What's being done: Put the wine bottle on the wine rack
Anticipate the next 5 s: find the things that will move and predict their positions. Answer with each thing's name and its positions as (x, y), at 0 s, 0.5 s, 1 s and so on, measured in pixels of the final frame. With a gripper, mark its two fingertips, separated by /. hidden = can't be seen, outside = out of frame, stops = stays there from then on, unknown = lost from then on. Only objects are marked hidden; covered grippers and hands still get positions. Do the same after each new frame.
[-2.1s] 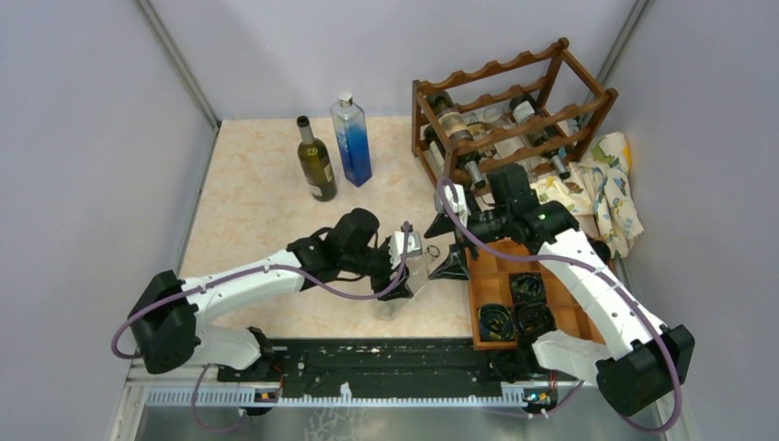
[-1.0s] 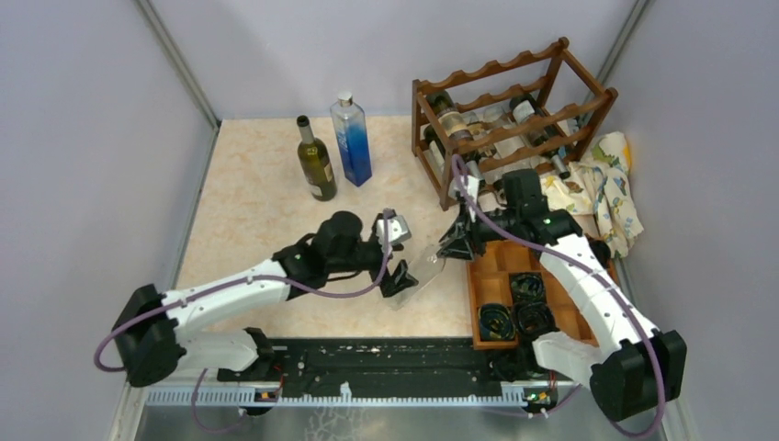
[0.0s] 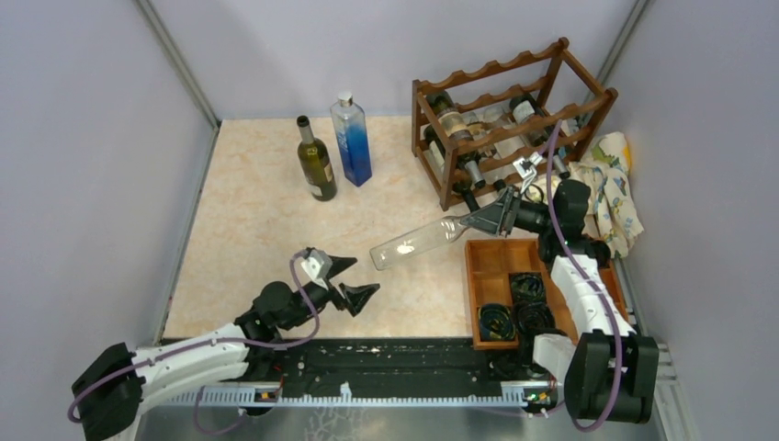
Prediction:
clear glass bottle: (422, 240) (423, 240) (424, 240) (425, 239) (426, 238) (416, 256) (411, 264) (412, 262) (414, 259) (417, 257) (424, 253)
robot's left gripper: (358, 260)/(379, 284) (370, 239)/(389, 272) (404, 232)/(413, 259) (406, 230)/(412, 253) (396, 228)/(396, 252) (390, 244)/(386, 267) (389, 247)/(385, 271) (388, 248)/(384, 272) (392, 237)/(388, 273) (390, 230)/(388, 269) (385, 214)/(388, 255)
robot's right gripper: (462, 218)/(464, 216) (462, 218)/(464, 217) (461, 217)/(463, 217) (462, 218)/(464, 218) (467, 237)/(474, 218) (447, 288)/(447, 268) (439, 284)/(441, 270) (440, 281)/(441, 274) (443, 274)/(444, 268) (445, 270)/(446, 264) (456, 261)/(458, 256)

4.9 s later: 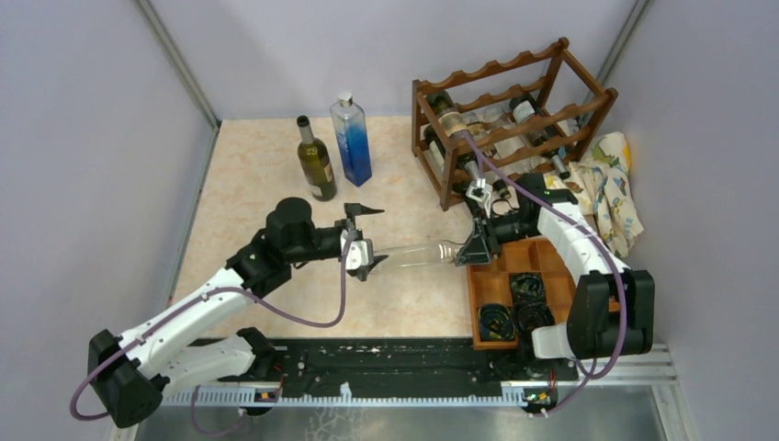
clear glass bottle: (421, 255) (443, 243) (466, 233) (499, 225) (531, 218) (551, 197) (552, 179) (544, 177) (544, 172) (545, 170) (549, 167)
robot's left gripper: (384, 213)/(388, 254) (380, 209)/(387, 249) (369, 194)/(382, 233) stops
robot's right gripper: (456, 262)/(457, 257) (473, 251)/(476, 247) (504, 248)/(507, 244) (527, 252)/(533, 249) (557, 246)/(564, 244) (581, 219)/(588, 218) (580, 203)/(586, 202) (562, 200)/(567, 201) (564, 193)/(569, 194) (567, 194)/(573, 194) (572, 191)/(578, 191)

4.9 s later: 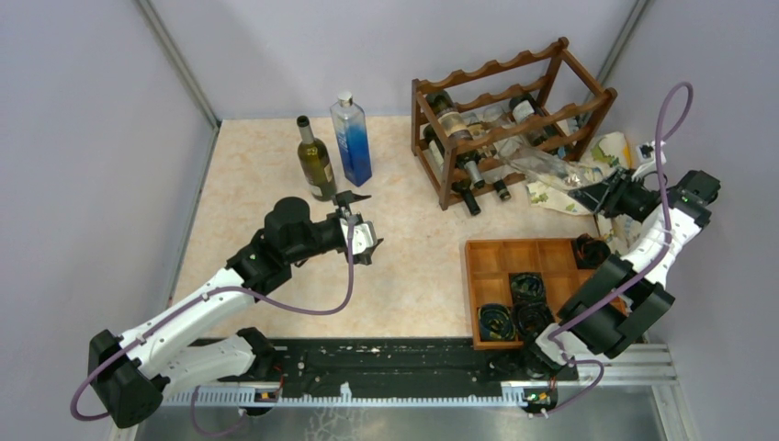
clear glass bottle: (549, 168) (548, 164) (548, 160) (536, 162) (520, 156) (510, 147) (501, 140) (498, 135) (495, 130) (492, 127) (488, 124)
robot's right gripper: (571, 192)/(577, 192) (574, 188)/(580, 189) (573, 188)/(579, 189) (558, 188)/(563, 188) (537, 182)/(542, 183) (524, 174)/(530, 174) (515, 170)/(521, 170) (512, 168)/(517, 169) (510, 163)/(516, 163) (506, 154)/(512, 154) (501, 151)/(508, 151)

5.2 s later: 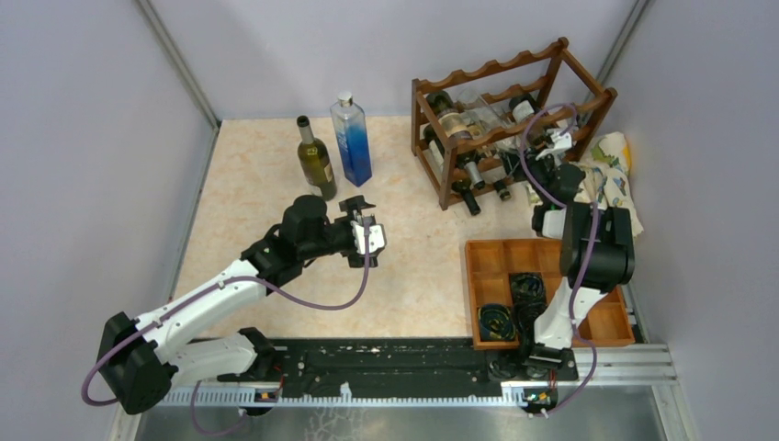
robot's left gripper: (376, 208)/(384, 246) (376, 208)/(384, 246) (376, 208)/(384, 246) (376, 208)/(384, 246) (376, 208)/(384, 247) (376, 205)/(387, 244) (371, 197)/(391, 231) (356, 237)/(376, 245) (346, 247)/(370, 245) (326, 228)/(356, 228) (315, 215)/(349, 222)
robot's right gripper: (501, 149)/(508, 149) (499, 146)/(507, 143) (499, 146)/(507, 142) (494, 151)/(509, 143) (498, 147)/(520, 135) (511, 170)/(538, 155) (485, 224)/(508, 198) (490, 236)/(515, 211) (494, 241)/(519, 215) stops

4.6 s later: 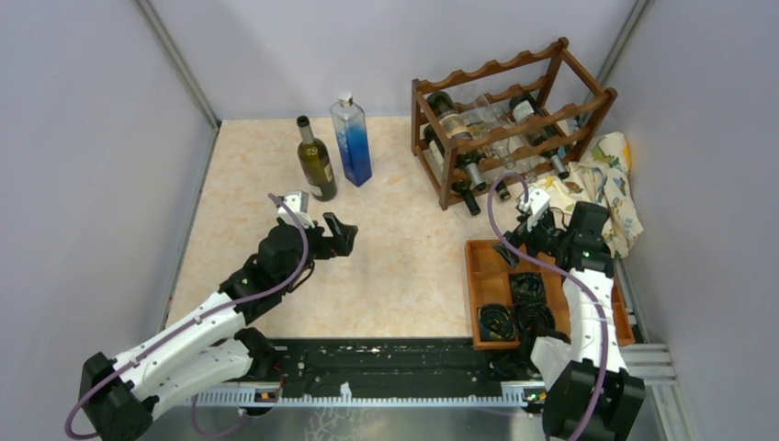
green wine bottle: (316, 163) (316, 163) (316, 163) (316, 163) (316, 163) (317, 170) (336, 212) (377, 263) (404, 259) (415, 252) (424, 243)
robot's left gripper: (325, 228)/(356, 227) (311, 209)/(346, 217) (285, 171)/(320, 183) (284, 130)/(313, 131) (295, 134)/(319, 134) (308, 130)/(313, 131) (309, 156)/(316, 157) (343, 228)/(347, 227) (359, 224)/(362, 222) (373, 218)/(377, 215) (380, 209)/(383, 206)
robot's right gripper: (493, 244)/(517, 219) (493, 245)/(517, 221) (493, 246)/(518, 222) (493, 246)/(517, 221) (493, 246)/(517, 221) (493, 246)/(517, 221) (484, 252)/(505, 225) (457, 261)/(466, 229) (425, 261)/(430, 232) (424, 271)/(436, 244) (428, 270)/(436, 247)

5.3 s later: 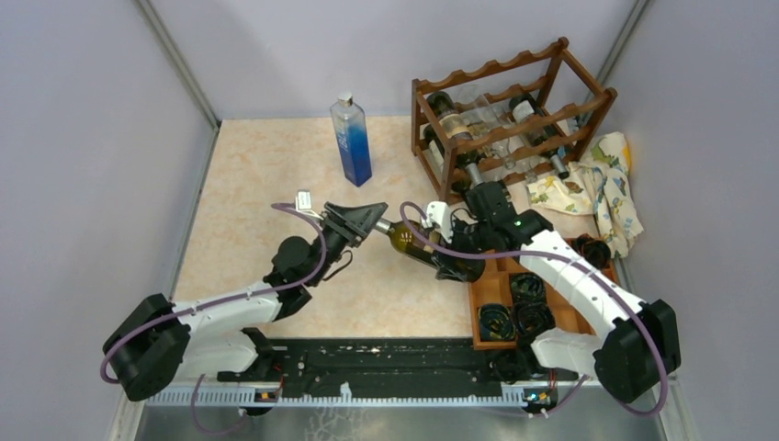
green wine bottle: (431, 249) (443, 260) (453, 267) (455, 268) (455, 268) (447, 264) (434, 244) (422, 223) (444, 212) (445, 214) (444, 232)
robot's left gripper: (381, 210)/(386, 204) (347, 223)/(358, 225) (396, 273)/(400, 274) (426, 298)/(424, 300) (432, 305)/(432, 304) (422, 310)/(422, 309) (415, 296)/(415, 297) (421, 276)/(424, 277) (451, 267)/(454, 270) (452, 261)/(460, 270) (398, 243)/(405, 263)
robot's right gripper: (437, 274)/(443, 248) (472, 276)/(468, 247) (484, 265)/(468, 239) (484, 263)/(466, 238) (488, 261)/(469, 236) (491, 255)/(474, 218) (459, 230)/(475, 199) (441, 219)/(454, 218) (430, 219)/(442, 220) (431, 222)/(441, 222) (435, 248)/(443, 238)

